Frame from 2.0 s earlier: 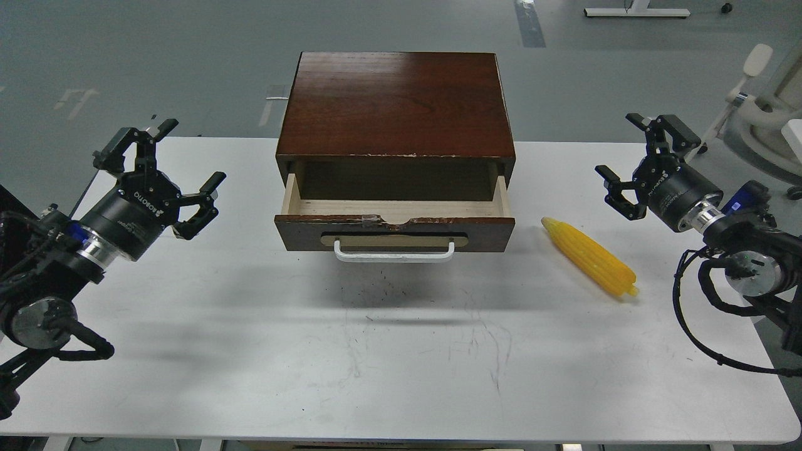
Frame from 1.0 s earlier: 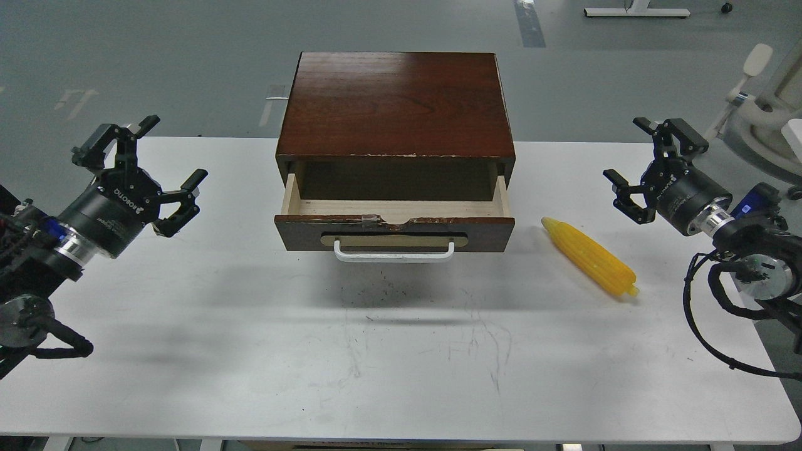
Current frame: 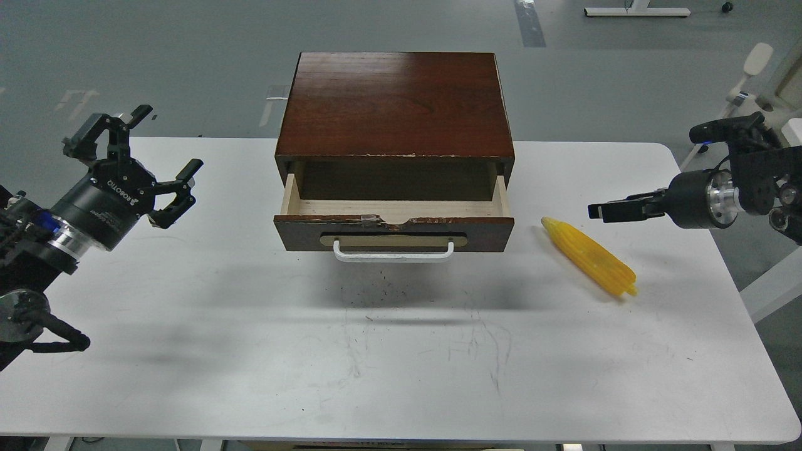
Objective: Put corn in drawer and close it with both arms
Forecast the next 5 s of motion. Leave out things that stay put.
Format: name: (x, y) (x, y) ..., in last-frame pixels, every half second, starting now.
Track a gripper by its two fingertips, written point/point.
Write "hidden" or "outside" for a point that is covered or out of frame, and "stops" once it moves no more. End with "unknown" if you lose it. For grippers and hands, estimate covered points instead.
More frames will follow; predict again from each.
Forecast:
yellow corn cob: (590, 258) (590, 258) (590, 258) (587, 183) (560, 66) (395, 117) (356, 172) (361, 182) (366, 196) (368, 204) (368, 209)
robot's left gripper: (139, 104)/(191, 152) (140, 106)/(191, 154) (141, 106)/(192, 155) (141, 106)/(192, 155) (140, 105)/(191, 154) (125, 99)/(177, 149) (121, 97)/(174, 147) (119, 98)/(172, 148) (121, 100)/(173, 150) (123, 101)/(175, 151) (126, 103)/(178, 153)
robot's right gripper: (593, 217)/(632, 208) (578, 250)/(614, 232) (584, 265)/(606, 254) (590, 243)/(595, 241) (557, 70)/(562, 67) (409, 127)/(413, 122) (375, 182)/(376, 175) (384, 201)/(389, 174) (383, 209)/(391, 170) (356, 139)/(378, 89) outside

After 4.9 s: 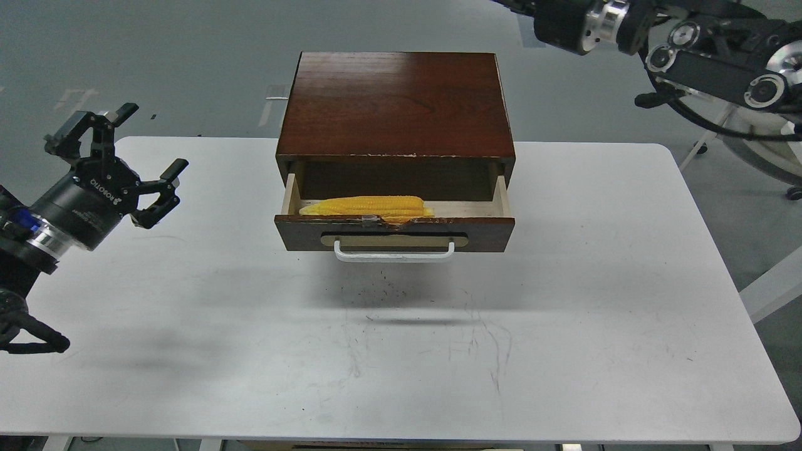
yellow corn cob: (368, 209) (368, 209) (368, 209) (368, 209) (368, 209) (368, 209) (368, 209) (367, 202) (367, 190) (370, 178) hidden
wooden drawer with white handle: (395, 215) (395, 215) (395, 215) (395, 215) (395, 215) (395, 215) (395, 215) (393, 209) (393, 198) (395, 190) (394, 181)
robot's left gripper: (125, 102)/(177, 152) (131, 103)/(179, 153) (185, 46)/(210, 98) (408, 130)/(395, 120) (450, 285)/(450, 285) (414, 289)/(414, 289) (402, 275)/(402, 275) (394, 249)/(394, 249) (398, 230)/(398, 230) (398, 219)/(398, 219) (386, 199)/(386, 199)
robot's right gripper: outside (643, 63)/(617, 113) (640, 117)/(609, 162) (638, 121)/(607, 166) (635, 131)/(606, 176) (635, 135)/(606, 180) (635, 139)/(606, 183) (635, 141)/(607, 185) (635, 145)/(607, 189) stops

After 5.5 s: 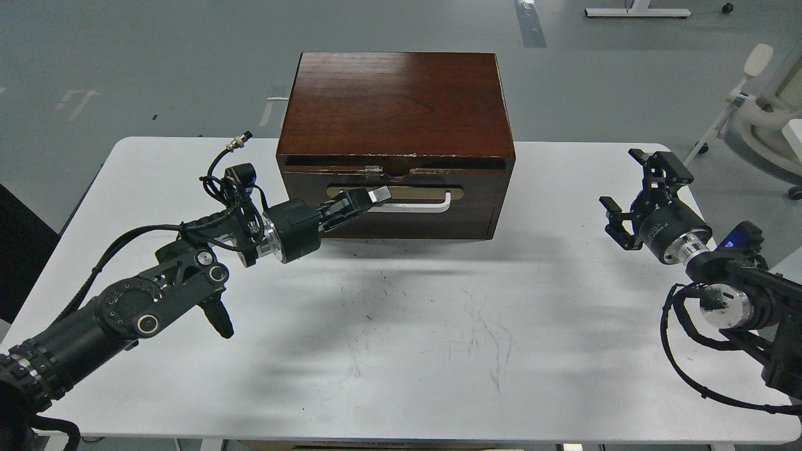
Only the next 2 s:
robot's left gripper: (388, 193)/(388, 193) (378, 175)/(378, 175) (392, 177)/(392, 177) (292, 24)/(325, 84) (186, 83)/(230, 134)
robot's right gripper: (634, 151)/(606, 195) (634, 153)/(606, 196) (638, 152)/(610, 195) (644, 130)/(612, 174) (623, 131)/(592, 175)

